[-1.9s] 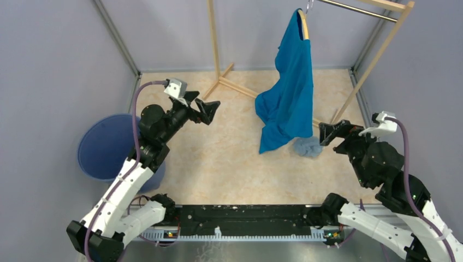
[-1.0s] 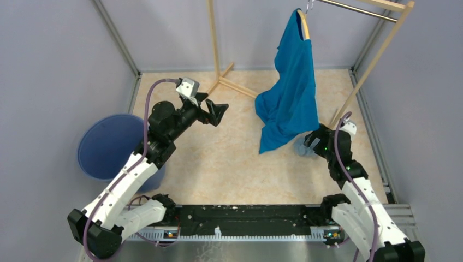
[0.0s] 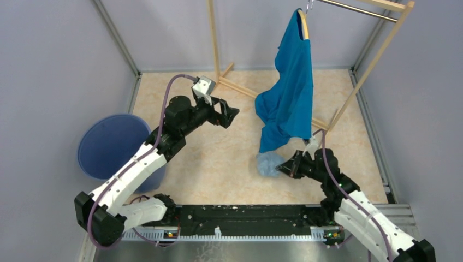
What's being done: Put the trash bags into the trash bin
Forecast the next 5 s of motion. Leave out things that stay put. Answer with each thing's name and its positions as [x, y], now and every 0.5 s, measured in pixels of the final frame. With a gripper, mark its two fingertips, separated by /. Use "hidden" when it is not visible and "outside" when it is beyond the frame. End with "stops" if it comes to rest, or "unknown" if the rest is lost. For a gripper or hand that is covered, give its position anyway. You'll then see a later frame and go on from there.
light blue trash bag: [270, 164] [258, 168] [258, 165] [249, 157] [234, 139] [224, 129] [222, 126] [220, 124] [223, 131] [230, 140] [239, 146]
robot's left gripper: [220, 100]/[238, 109] [241, 167]/[255, 176] [243, 171]/[252, 174] [240, 164]/[240, 164] [227, 153]/[227, 153] [215, 143]/[215, 143] [217, 139]/[217, 139] [213, 136]/[213, 136] [210, 134]/[210, 134] [208, 136]/[208, 136] [208, 146]/[208, 146]
robot's right gripper: [277, 167]/[277, 167] [261, 171]/[261, 171] [260, 170]/[260, 170] [255, 184]/[261, 179] [255, 184]/[260, 171] [245, 159]/[251, 137] [223, 150]/[233, 136] [241, 143]/[241, 143] [253, 164]/[253, 164] [266, 178]/[266, 178] [271, 159]/[271, 159]

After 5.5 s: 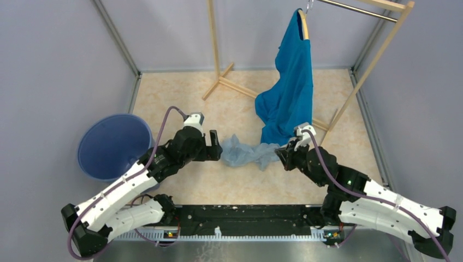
light blue trash bag: [249, 153] [250, 153] [247, 154] [240, 143] [235, 144] [221, 150] [225, 157] [226, 160] [225, 158] [226, 160] [233, 151]
robot's left gripper: [200, 149]/[221, 149] [214, 153]/[233, 155] [212, 153]/[221, 153] [213, 137]/[213, 137] [215, 140]/[215, 140] [195, 137]/[195, 137] [206, 140]/[206, 140] [209, 142]/[209, 142] stops
robot's right gripper: [276, 150]/[276, 149] [274, 152]/[274, 152] [271, 161]/[273, 159] [263, 162]/[278, 150] [240, 133]/[261, 120] [258, 161]/[276, 148] [230, 130]/[250, 118] [232, 131]/[237, 129] [257, 129]/[265, 128] [220, 134]/[235, 129] [264, 130]/[266, 130]

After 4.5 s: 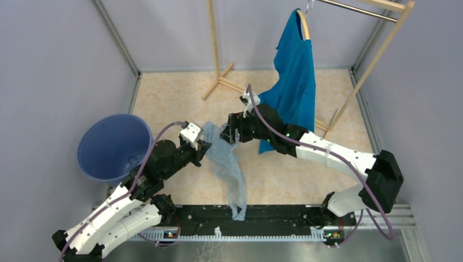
light blue trash bag: [226, 160] [234, 151] [227, 156] [228, 155] [232, 150] [245, 153] [249, 154] [237, 156] [229, 156] stops
teal T-shirt on hanger: [290, 88] [290, 88] [293, 85] [295, 85] [296, 85] [298, 83] [297, 83] [293, 86] stops
robot's left gripper: [211, 143]/[211, 143] [210, 143]/[210, 143] [208, 142]/[208, 142] [207, 142]/[207, 142] [204, 136]/[212, 139] [216, 158]/[233, 162] [235, 179]/[239, 180] [213, 167]/[213, 167] stops
robot's right gripper: [221, 134]/[235, 130] [264, 129]/[267, 129] [244, 122]/[261, 117] [257, 129]/[258, 129] [276, 128]/[276, 128] [282, 132]/[282, 132] [277, 132]/[278, 132] [266, 151]/[277, 147] [254, 150]/[265, 134] [258, 153]/[269, 137] [254, 151]/[263, 139]

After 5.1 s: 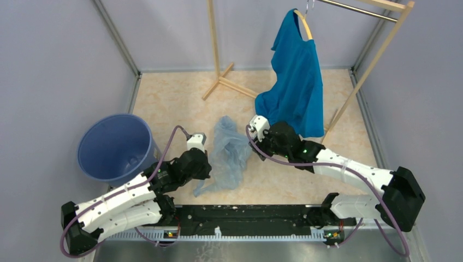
light blue trash bag: [229, 156] [234, 155] [240, 153] [237, 158] [236, 157] [237, 126] [239, 72] [231, 117] [229, 99] [230, 145] [230, 146]
robot's left gripper: [210, 168]/[210, 168] [210, 168]/[223, 169] [218, 187]/[233, 188] [217, 190]/[219, 190] [216, 189]/[216, 189] [228, 126]/[228, 126] [208, 104]/[208, 104] [207, 98]/[207, 98] [195, 152]/[195, 152] [198, 142]/[198, 142] [211, 137]/[211, 137]
robot's right gripper: [253, 148]/[260, 139] [263, 144]/[263, 144] [268, 148]/[268, 148] [267, 153]/[274, 149] [272, 153]/[273, 153] [251, 118]/[251, 118] [260, 98]/[260, 98] [246, 103]/[246, 103] [264, 156]/[264, 156] [269, 140]/[275, 137] [248, 154]/[262, 141]

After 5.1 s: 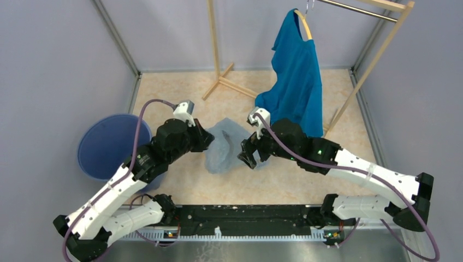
light blue trash bag: [230, 146] [237, 150] [239, 153] [241, 154] [242, 156] [241, 147] [235, 138] [231, 142] [229, 137] [228, 129] [231, 126]
robot's left gripper: [213, 136]/[213, 136] [221, 138]/[221, 138] [210, 138]/[224, 144] [206, 143]/[224, 151] [206, 135]/[224, 141] [220, 127]/[220, 127] [209, 137]/[209, 137] [204, 145]/[204, 145] [215, 154]/[215, 154] [212, 151]/[212, 151] [205, 148]/[205, 148]
robot's right gripper: [238, 155]/[253, 139] [222, 151]/[232, 135] [224, 143]/[226, 142] [227, 147]/[228, 145] [230, 149]/[231, 148] [241, 137]/[249, 131] [248, 144]/[260, 136] [238, 152]/[242, 149] [208, 149]/[214, 145] [228, 130]/[235, 128] [245, 146]/[259, 139]

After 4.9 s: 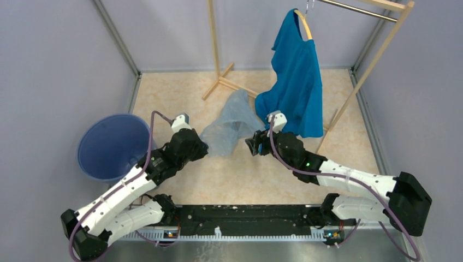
light blue trash bag: [231, 125] [226, 130] [220, 125] [219, 126] [229, 126] [201, 132] [192, 132] [190, 137] [190, 139] [189, 141] [230, 130]
robot's left gripper: [206, 146]/[206, 146] [202, 157]/[202, 157] [211, 167]/[211, 167] [201, 162]/[201, 162] [227, 163]/[227, 163] [211, 155]/[211, 155] [200, 161]/[200, 161] [198, 165]/[198, 165] [195, 168]/[195, 168] [194, 168]/[194, 168] [206, 164]/[206, 164]
robot's right gripper: [246, 139]/[258, 134] [229, 159]/[242, 149] [218, 137]/[219, 137] [229, 126]/[229, 126] [237, 132]/[237, 132] [229, 146]/[244, 140] [238, 135]/[254, 125] [219, 131]/[231, 120] [216, 126]/[223, 119] [216, 123]/[216, 123] [256, 120]/[256, 120]

